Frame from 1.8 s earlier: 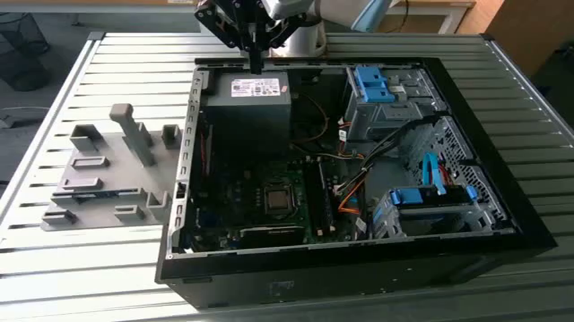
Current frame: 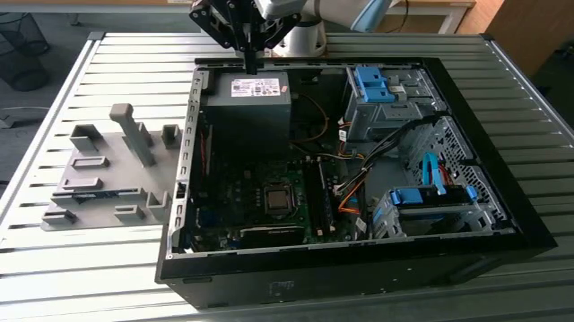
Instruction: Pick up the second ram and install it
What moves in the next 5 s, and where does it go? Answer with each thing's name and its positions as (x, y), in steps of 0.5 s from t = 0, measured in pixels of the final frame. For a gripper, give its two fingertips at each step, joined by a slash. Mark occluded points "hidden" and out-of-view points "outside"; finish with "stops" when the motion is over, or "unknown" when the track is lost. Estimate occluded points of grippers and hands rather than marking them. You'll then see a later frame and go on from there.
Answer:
gripper: (253, 77)/(253, 77) (252, 77)/(251, 77) (249, 78)/(249, 78) (248, 78)/(248, 78) (248, 78)/(247, 78) (247, 78)/(246, 78) (245, 78)/(244, 78) (243, 78)/(242, 78) (241, 78)/(240, 78) stops

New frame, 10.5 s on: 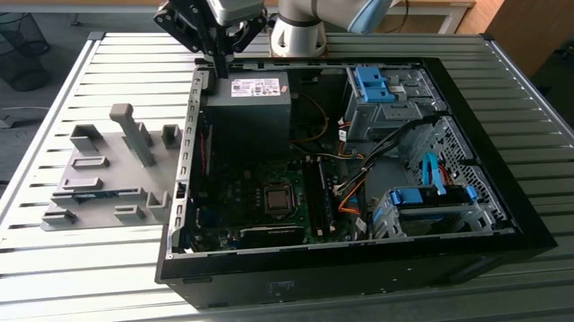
gripper: (225, 80)/(225, 80) (224, 80)/(224, 80) (223, 80)/(223, 80) (222, 80)/(221, 80) (221, 80)/(220, 80) (219, 81)/(219, 81) (218, 81)/(218, 81) (217, 81)/(216, 81) stops

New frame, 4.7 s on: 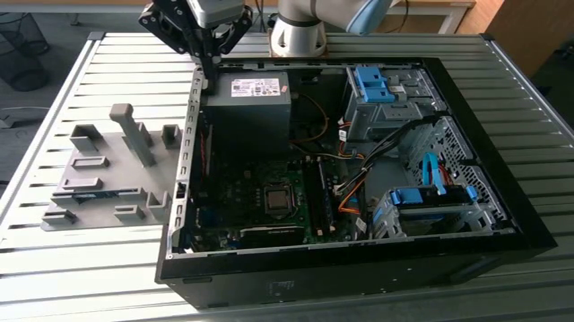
gripper: (214, 81)/(213, 81) (212, 81)/(212, 81) (211, 81)/(210, 81) (209, 81)/(209, 81) (208, 82)/(208, 82) (206, 82)/(206, 82) (205, 82)/(205, 82) (203, 82)/(203, 82) (202, 82)/(201, 82) stops

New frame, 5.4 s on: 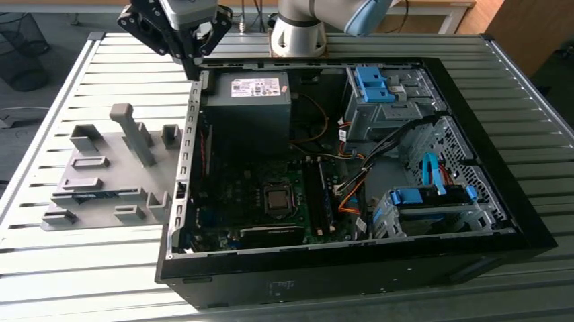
gripper: (197, 82)/(196, 82) (193, 82)/(193, 82) (189, 83)/(189, 83) (184, 83)/(184, 83) (180, 83)/(180, 83) (177, 83)/(176, 83) (174, 83)/(173, 83) (171, 83)/(170, 83) (168, 83)/(167, 83) (166, 84)/(165, 84) (163, 84)/(163, 84)

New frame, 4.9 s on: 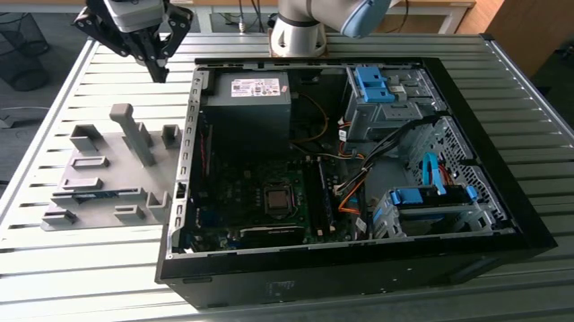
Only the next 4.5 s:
gripper: (164, 84)/(163, 84) (162, 84)/(161, 84) (160, 84)/(159, 84) (157, 84)/(157, 84) (155, 85)/(154, 85) (152, 85)/(152, 85) (147, 85)/(147, 85) (140, 86)/(139, 86) (133, 86)/(133, 86) (127, 86)/(127, 86)

